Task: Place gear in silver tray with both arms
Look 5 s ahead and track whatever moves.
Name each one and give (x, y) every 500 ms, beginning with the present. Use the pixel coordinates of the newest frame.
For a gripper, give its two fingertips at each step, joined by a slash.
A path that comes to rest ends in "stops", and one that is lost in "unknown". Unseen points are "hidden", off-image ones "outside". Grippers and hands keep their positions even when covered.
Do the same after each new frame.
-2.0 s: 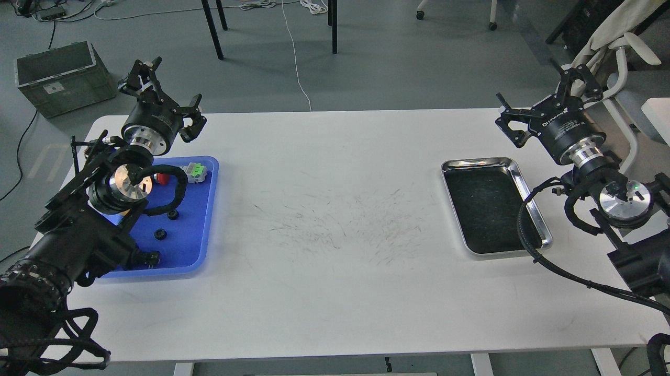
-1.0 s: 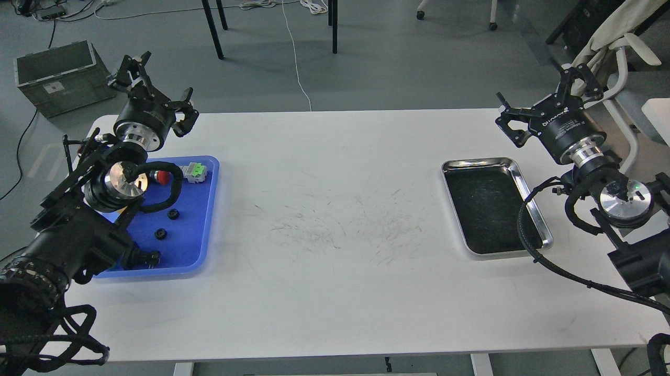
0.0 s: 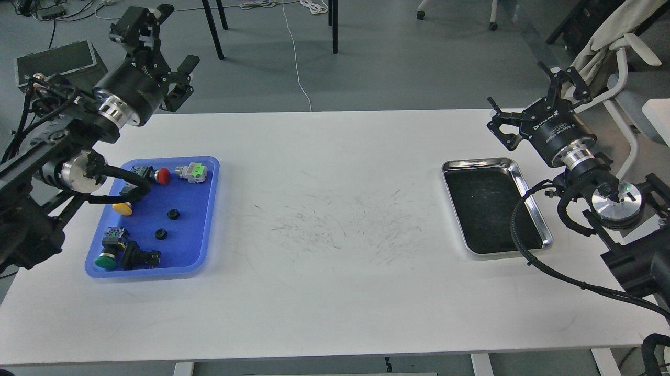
small black gear: (173, 214) (173, 214) (173, 214) (173, 214) (173, 214) (173, 214) (177, 207) (214, 146) (307, 141) (364, 176) (380, 199)
robot's left gripper: (175, 8)/(195, 56) (163, 59)/(142, 74) (158, 184)/(126, 173) (173, 211)/(143, 195) (184, 215)/(159, 202) (179, 220)/(168, 214) (174, 217)/(172, 216) (201, 132)/(199, 131) (352, 149)/(350, 148) (364, 173)/(361, 171) (386, 199)/(380, 195)
robot's right gripper: (541, 66)/(495, 97) (536, 69)/(491, 102) (536, 68)/(492, 101) (538, 64)/(493, 98) (541, 63)/(496, 97) (543, 63)/(498, 97) (543, 63)/(498, 97) (550, 59)/(504, 93) (559, 55)/(513, 90) (576, 55)/(528, 90) (582, 61)/(534, 96)

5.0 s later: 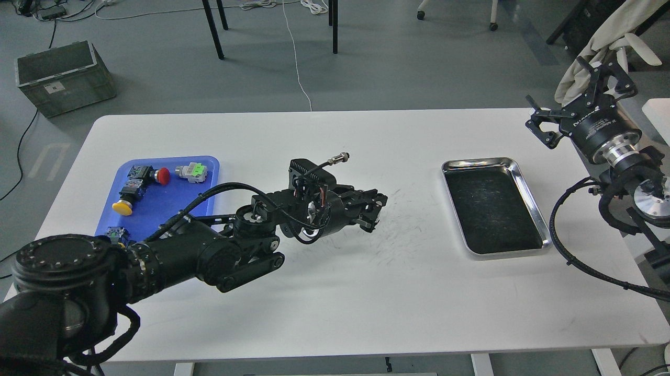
small black gear: (381, 201) (381, 218) (385, 226) stops
robot's left gripper: (386, 200)/(380, 196) (393, 209)/(366, 193) (386, 156)/(353, 157) (328, 41)/(315, 77) (151, 3)/(176, 51) (121, 62)/(148, 108) (150, 130)/(127, 153) (178, 211)/(147, 196) (187, 230)/(160, 215) (180, 234)/(153, 221) (181, 229)/(152, 214)
robot's right gripper: (582, 61)/(534, 96) (583, 64)/(535, 99) (591, 68)/(543, 101) (572, 53)/(526, 90) (567, 40)/(523, 80) (573, 38)/(527, 79) (571, 38)/(525, 78) (574, 38)/(528, 79) (574, 39)/(529, 80) (558, 55)/(518, 96) (455, 108)/(457, 148)

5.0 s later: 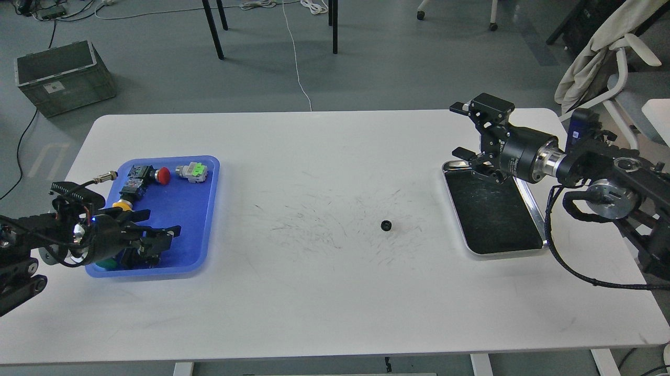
small black gear: (385, 226) (385, 226) (385, 226) (385, 226) (385, 226) (386, 222) (408, 207) (466, 180) (513, 162) (515, 172) (514, 181)
robot's left gripper: (181, 229)/(152, 214) (182, 217)/(152, 203) (183, 212)/(153, 198) (185, 213)/(155, 199) (186, 212)/(157, 198) (185, 213)/(156, 199) (186, 211)/(156, 198) (193, 213)/(164, 199) (185, 227)/(157, 210) (183, 229)/(157, 214) (175, 240)/(159, 230)
robot's right gripper: (453, 109)/(456, 149) (417, 166)/(450, 178) (389, 206)/(423, 205) (381, 223)/(410, 217) (377, 230)/(397, 224) (391, 225)/(391, 225) (394, 211)/(395, 211) (462, 169)/(462, 169) (518, 161)/(519, 161) (528, 172)/(529, 172) (518, 179)/(519, 179)

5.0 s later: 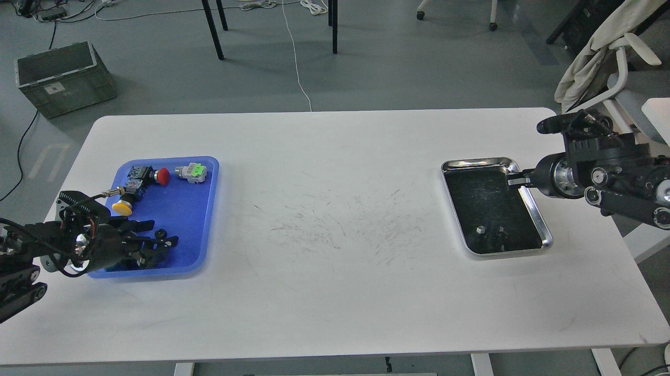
small black gear: (514, 181) (511, 181) (505, 183) (492, 194) stops
small black gear: (160, 234) (163, 233) (174, 224) (196, 200) (229, 204) (277, 216) (321, 225) (377, 234) (422, 246) (395, 229) (397, 225)
robot's left gripper: (175, 240)/(159, 230) (169, 236)/(166, 234) (178, 218)/(176, 217) (201, 197)/(199, 195) (238, 202)/(236, 200) (293, 213)/(290, 211) (322, 224)/(319, 221) (394, 235)/(390, 232) (422, 243)/(419, 240) (401, 228)/(394, 223) (415, 218)/(394, 210)
robot's right gripper: (518, 179)/(519, 179) (519, 180)/(520, 180) (511, 182)/(511, 182) (482, 194)/(521, 187) (483, 160)/(523, 158) (482, 128)/(522, 133) (465, 120)/(503, 127) (449, 129)/(486, 136) (447, 124)/(484, 133) stops

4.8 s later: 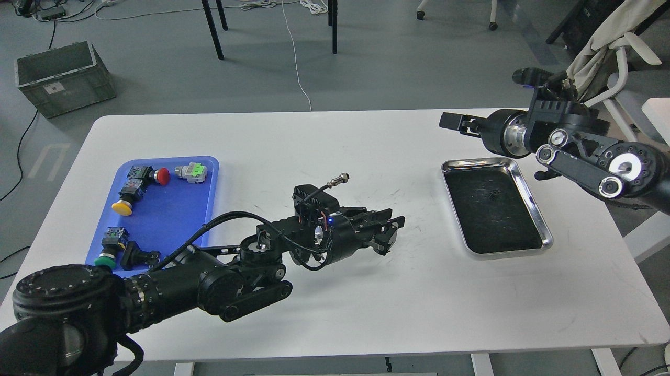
small black gear: (396, 225) (400, 227) (400, 227) (400, 227) (400, 227) hidden (408, 194) (477, 145) (487, 192) (483, 230) hidden
robot's left gripper: (410, 222)/(392, 213) (413, 191)/(381, 187) (361, 92)/(337, 113) (296, 61)/(289, 95) (296, 56)/(290, 91) (294, 53)/(288, 88) (294, 57)/(288, 92) (291, 57)/(286, 92) (296, 59)/(291, 93) (291, 55)/(285, 90) (230, 23)/(240, 65)
robot's right gripper: (444, 121)/(480, 130) (437, 120)/(473, 130) (406, 154)/(442, 159) (374, 219)/(410, 204) (376, 228)/(410, 211) (388, 229)/(406, 220) (400, 224)/(400, 224) (510, 162)/(511, 162) (504, 217)/(513, 216) (487, 161)/(528, 163) (528, 33)/(504, 82)

